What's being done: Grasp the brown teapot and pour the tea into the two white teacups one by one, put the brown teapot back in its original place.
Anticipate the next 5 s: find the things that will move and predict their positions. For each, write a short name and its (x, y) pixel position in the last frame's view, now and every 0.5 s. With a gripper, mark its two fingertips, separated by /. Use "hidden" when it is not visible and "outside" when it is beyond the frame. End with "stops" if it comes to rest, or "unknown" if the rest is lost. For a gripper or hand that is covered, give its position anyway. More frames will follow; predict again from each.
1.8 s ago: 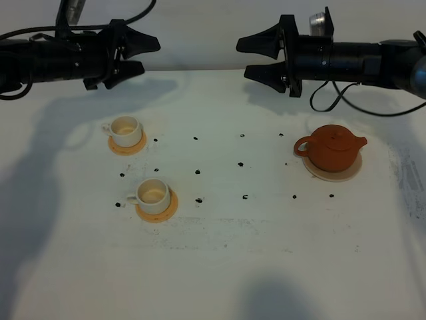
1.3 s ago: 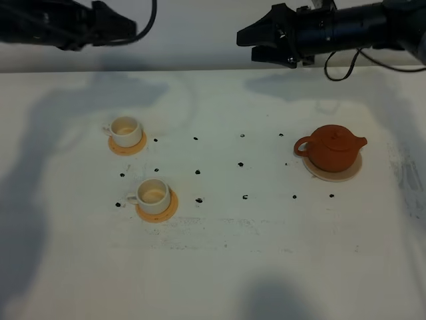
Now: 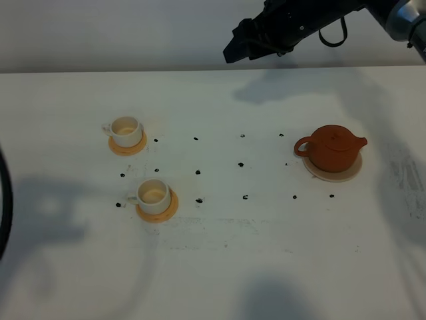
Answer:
right gripper: (226, 57)/(250, 56) (211, 72)/(234, 69) (207, 80)/(228, 76) (210, 82)/(231, 77) (215, 84)/(236, 79) (226, 89)/(245, 82) (234, 33)/(254, 32) (215, 48)/(241, 56) (216, 92)/(241, 101) (218, 105)/(243, 113) (235, 113)/(261, 121)

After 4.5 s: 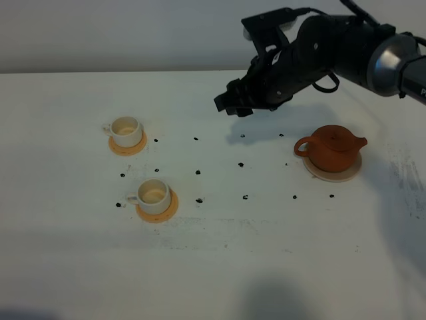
brown teapot: (332, 148) (332, 148) (332, 148) (332, 148) (332, 149) (333, 150) (333, 152) (333, 153) (333, 154) stops
right gripper: (218, 105)/(243, 113) (236, 113)/(261, 121) (250, 121)/(274, 129) (258, 128)/(280, 138) (266, 134)/(287, 143) (266, 136)/(287, 147) (268, 139)/(288, 150) (269, 141)/(289, 153) (271, 143)/(290, 157) (272, 147)/(291, 162) (273, 152)/(293, 167)

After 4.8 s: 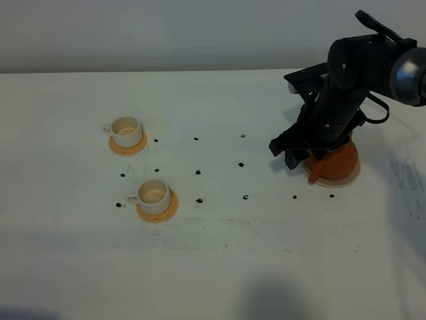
right gripper: (273, 150)/(292, 165) (273, 154)/(293, 169) (259, 141)/(285, 150) (262, 157)/(289, 162) (260, 170)/(286, 176) (261, 182)/(288, 188) (266, 183)/(292, 190) (271, 183)/(296, 191) (276, 184)/(301, 193) (278, 183)/(303, 193) (283, 182)/(308, 192)

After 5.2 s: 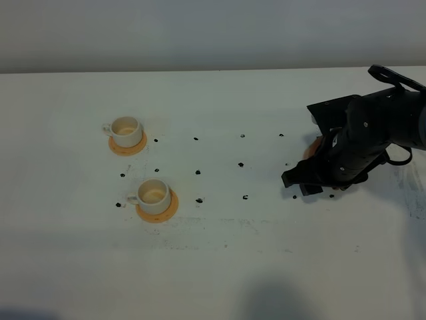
right gripper: (285, 181)/(310, 192) (289, 181)/(314, 193) (303, 171)/(330, 184) (326, 148)/(356, 162) (318, 158)/(346, 172) (313, 160)/(341, 174) (313, 159)/(341, 173) (314, 158)/(341, 172) (313, 160)/(340, 173) stops

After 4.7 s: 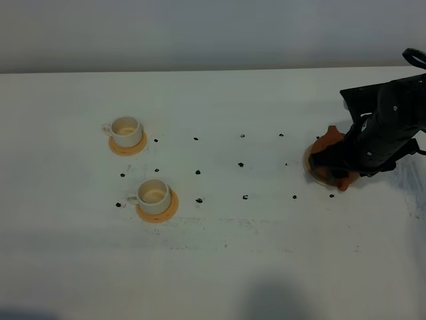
brown teapot: (335, 157) (335, 157) (335, 157) (328, 149) (321, 140) (314, 132) (271, 143) (232, 154) (213, 160) (202, 169) (193, 176)
right gripper: (311, 163)/(339, 175) (311, 161)/(338, 174) (321, 164)/(335, 171) (318, 158)/(332, 165) (316, 152)/(328, 158) (313, 146)/(324, 151) (277, 164)/(287, 168) (245, 175)/(254, 178) (231, 178)/(238, 181) (223, 185)/(229, 187) (217, 190)/(223, 193)

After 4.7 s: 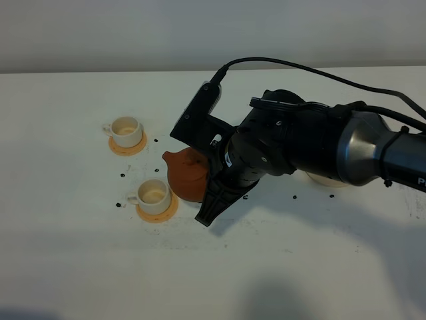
right gripper: (217, 189)/(224, 192) (217, 190)/(222, 193) (217, 190)/(220, 195) (218, 187)/(220, 193) (218, 183)/(219, 189) (220, 180)/(222, 185) (222, 179)/(223, 184) (223, 178)/(224, 183) (223, 176)/(225, 182) (221, 173)/(223, 178) (220, 170)/(221, 176)

